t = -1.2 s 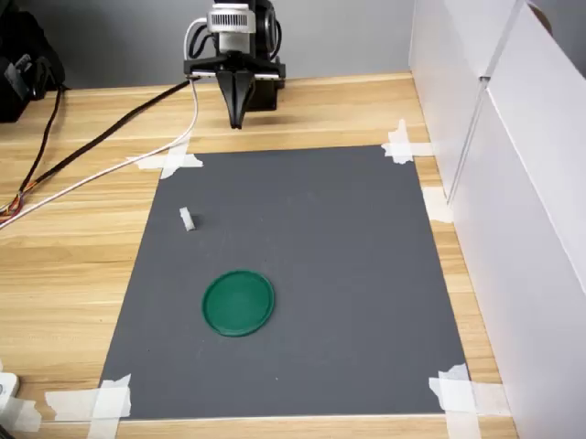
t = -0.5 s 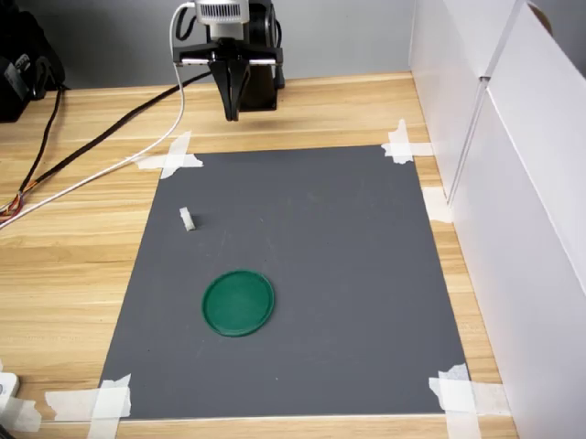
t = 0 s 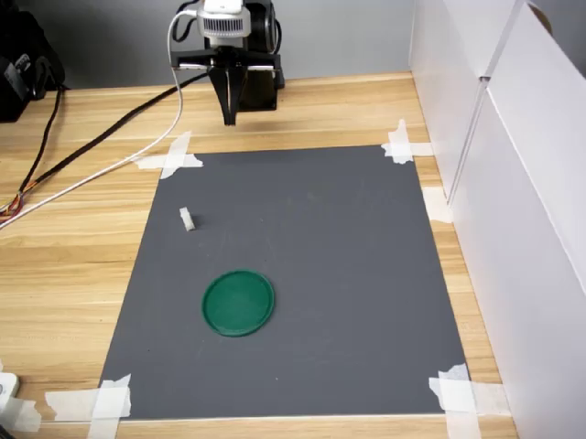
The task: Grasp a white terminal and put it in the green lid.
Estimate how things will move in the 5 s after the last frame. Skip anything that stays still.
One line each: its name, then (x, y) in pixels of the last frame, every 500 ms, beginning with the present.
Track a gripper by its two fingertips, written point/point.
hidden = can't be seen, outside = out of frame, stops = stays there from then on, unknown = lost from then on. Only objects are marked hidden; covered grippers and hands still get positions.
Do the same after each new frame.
gripper: (232, 126)/(232, 126) (220, 139)/(220, 139) (220, 179)/(220, 179) (198, 186)/(185, 194) (204, 182)/(158, 210) (212, 192)/(172, 224) (210, 205)/(173, 236) (198, 218)/(190, 224) (194, 211)/(187, 215) (184, 208)/(174, 214) (235, 263)/(227, 270)

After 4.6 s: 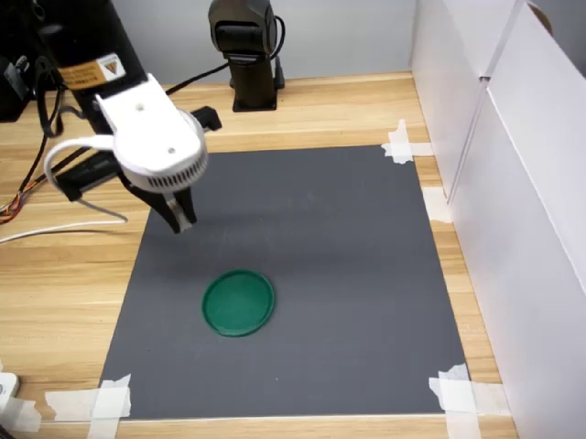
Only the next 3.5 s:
white terminal: (179, 215) hidden hidden (225, 301) stops
gripper: (188, 219)/(178, 225) (239, 270)/(231, 277) (229, 291)/(219, 299) (252, 273)/(209, 309) (239, 202)/(226, 209) (247, 111)/(247, 111) (227, 83)/(227, 83) (242, 101)/(242, 101)

